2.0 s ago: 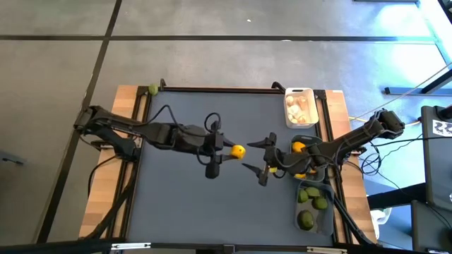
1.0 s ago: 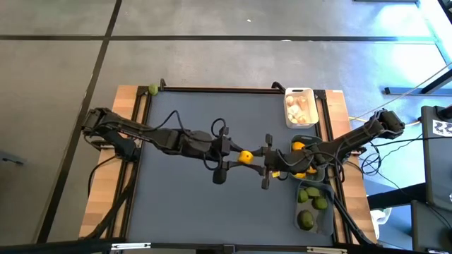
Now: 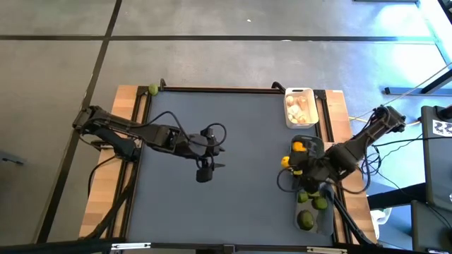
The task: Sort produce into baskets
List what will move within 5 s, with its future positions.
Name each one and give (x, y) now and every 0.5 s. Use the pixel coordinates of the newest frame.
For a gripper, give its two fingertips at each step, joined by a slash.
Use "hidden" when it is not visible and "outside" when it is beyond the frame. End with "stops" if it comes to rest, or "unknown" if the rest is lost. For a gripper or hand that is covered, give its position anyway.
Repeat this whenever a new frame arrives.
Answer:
yellow lemon: (287, 162) (296, 160) hidden hidden (296, 159) stops
robot's left gripper: (225, 152)/(224, 166) (226, 150)/(226, 164) (227, 149)/(226, 163) (227, 149)/(226, 163) (207, 125)/(212, 136) (187, 101)/(194, 110) (166, 86)/(175, 93) (156, 86)/(164, 93) (158, 82)/(167, 88) (152, 84)/(161, 90) (149, 87)/(157, 93)
robot's right gripper: (287, 169)/(289, 162) (306, 162)/(310, 157) (308, 159)/(313, 154) (304, 161)/(311, 151) (268, 159)/(273, 149) (254, 165)/(257, 154) (252, 167)/(255, 156) stops

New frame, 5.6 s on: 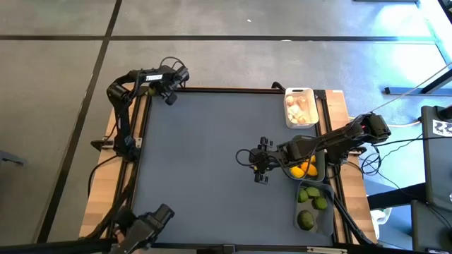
green lime: (153, 90) (171, 104) (189, 119) (207, 134) (218, 152) (228, 161) (228, 162) (245, 158) (275, 177) (296, 201) (305, 206)
robot's left gripper: (153, 89)/(156, 93) (162, 91)/(166, 95) (182, 106)/(187, 111) (203, 131)/(206, 138) (216, 149)/(217, 157) (226, 158)/(227, 166) (226, 157)/(227, 167) (211, 154)/(213, 168) stops
robot's right gripper: (250, 166)/(252, 155) (250, 166)/(252, 156) (245, 167)/(247, 156) (232, 173)/(233, 157) (223, 168)/(224, 152) (223, 171)/(222, 156) (224, 170)/(223, 161) (239, 165)/(239, 156) (275, 182)/(274, 173) (298, 210)/(299, 202) (310, 212)/(312, 203)

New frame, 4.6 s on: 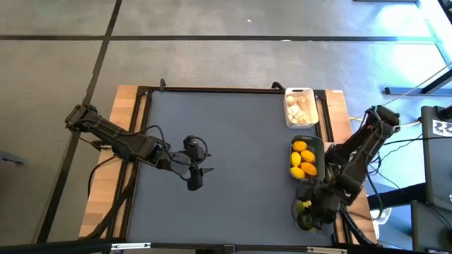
green lime: (300, 206) (307, 206) stops
robot's left gripper: (211, 156)/(214, 169) (211, 156)/(214, 169) (211, 156)/(214, 169) (212, 154)/(214, 167) (214, 151)/(215, 161) (214, 149)/(215, 153) (215, 148)/(216, 153) (217, 150)/(218, 154) (218, 155)/(219, 160) (219, 160)/(219, 165) (198, 148)/(198, 153)
robot's right gripper: (301, 213)/(302, 204) (310, 212)/(312, 203) (313, 215)/(317, 201) (288, 200)/(289, 189) (274, 174)/(274, 172) (265, 160)/(265, 159) (265, 150)/(265, 149) (276, 144)/(276, 143) (283, 141)/(283, 141) stops

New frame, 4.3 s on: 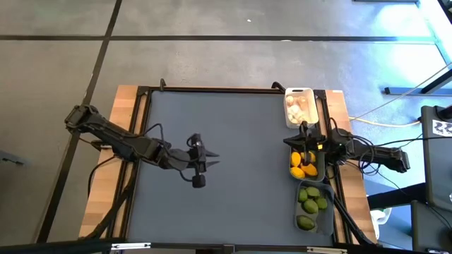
robot's left gripper: (219, 157)/(220, 162) (207, 155)/(207, 160) (190, 139)/(190, 143) (180, 141)/(180, 145) stops

